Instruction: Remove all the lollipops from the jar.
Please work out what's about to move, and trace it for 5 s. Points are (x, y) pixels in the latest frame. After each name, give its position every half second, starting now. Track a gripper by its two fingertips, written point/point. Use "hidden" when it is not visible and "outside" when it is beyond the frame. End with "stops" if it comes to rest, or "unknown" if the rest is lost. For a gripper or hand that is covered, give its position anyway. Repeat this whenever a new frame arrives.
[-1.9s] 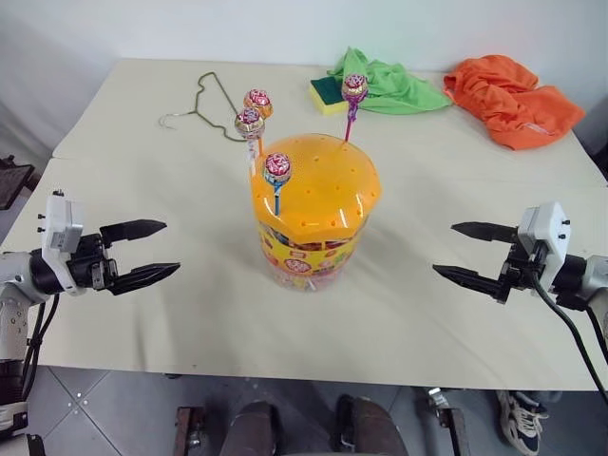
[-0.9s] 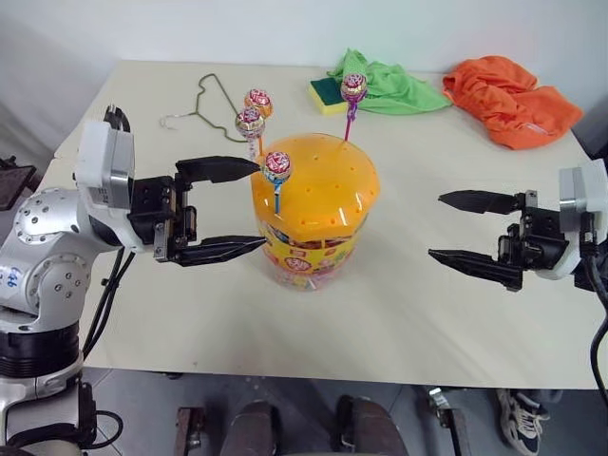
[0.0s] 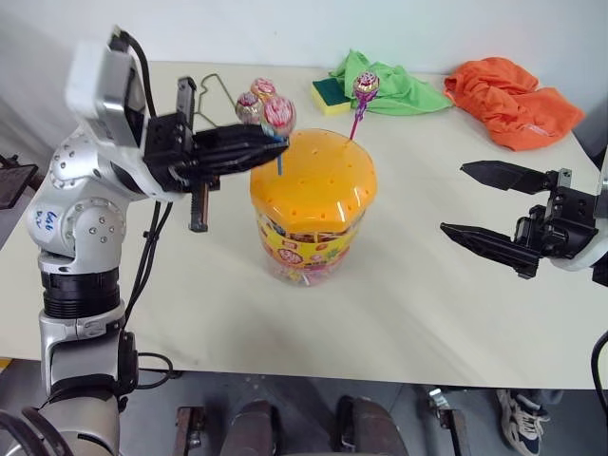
blue lollipop: (278, 127) (155, 27) (129, 160) (131, 211) (133, 221) stops
pink and white lollipop: (250, 121) (247, 122) (254, 121) (255, 121) (257, 121) (256, 122) (251, 123) (253, 123) (255, 123) (248, 60) (213, 50)
left gripper: (285, 139)/(289, 144) (158, 23)/(162, 25) (130, 159)/(133, 162) (119, 179)/(146, 191) (162, 146)/(196, 177) (256, 124)/(269, 172) (257, 129)/(267, 176) (252, 141)/(261, 180) (265, 146)/(271, 163) (269, 79)/(272, 85) (230, 53)/(233, 59)
right gripper: (460, 167)/(440, 225) (465, 172)/(452, 230) (445, 179)/(436, 231) (440, 180)/(431, 230) (447, 176)/(437, 228) (474, 173)/(456, 227) (491, 176)/(468, 228) (490, 177)/(467, 228) (493, 176)/(469, 228) (501, 167)/(478, 223) (486, 160)/(469, 221)

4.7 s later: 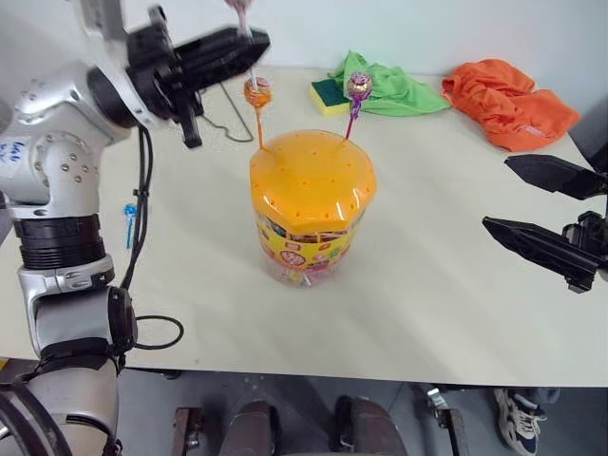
pink and white lollipop: (244, 19) (198, 98) (161, 218) (149, 226) (145, 228) (144, 228) (144, 228) (144, 228) (143, 228) (143, 228) (139, 230)
orange lollipop: (258, 106) (259, 107) (263, 107) (261, 107) (259, 107) (234, 106) (178, 102) (122, 98) (33, 201) (38, 251) (35, 250)
candy jar with orange lid: (311, 205) (313, 205) (315, 205) (315, 205) (315, 205) (311, 205) (306, 204) (301, 203) (302, 202) (301, 202) (295, 203)
left gripper: (267, 36)/(270, 42) (210, 102)/(214, 107) (162, 223)/(165, 227) (154, 158)/(188, 183) (226, 109)/(257, 149) (250, 99)/(264, 127) (194, 102)/(203, 119) (138, 105)/(142, 112) (32, 195)/(36, 199) (36, 220)/(67, 239) (87, 118)/(134, 134)
right gripper: (503, 161)/(482, 220) (475, 163)/(460, 222) (447, 170)/(437, 223) (447, 168)/(436, 221) (465, 167)/(448, 220) (479, 167)/(458, 220) (478, 166)/(457, 218) (476, 164)/(457, 216) (457, 162)/(442, 214) (454, 166)/(439, 217) (460, 145)/(443, 199)

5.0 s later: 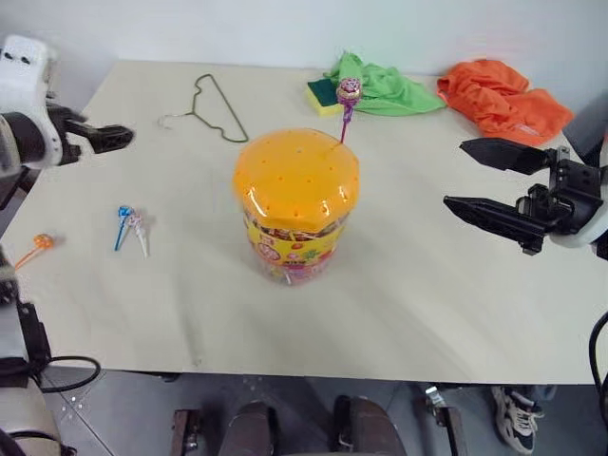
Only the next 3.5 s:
blue lollipop: (122, 223) (119, 224) (108, 228) (110, 228) (113, 228) stops
pink and white lollipop: (139, 230) (136, 232) (126, 236) (128, 235) (130, 235) (131, 234) (134, 234) (136, 233)
purple lollipop: (348, 105) (344, 104) (333, 105) (392, 103) (466, 101) (494, 193) (492, 224) (489, 255)
candy jar with orange lid: (295, 203) (293, 202) (283, 204) (285, 204) (287, 204) (287, 204) stops
left gripper: (87, 118)/(134, 134) (190, 104)/(206, 151) (199, 144)/(206, 192) (199, 142)/(205, 191) (197, 137)/(200, 185) (186, 138)/(193, 183) (184, 146)/(196, 185) (183, 154)/(199, 187)
right gripper: (460, 145)/(443, 199) (386, 111)/(368, 150) (333, 106)/(314, 134) (383, 108)/(375, 124) (456, 110)/(453, 116) (481, 186)/(472, 194) (472, 199)/(454, 217) (463, 213)/(435, 240)

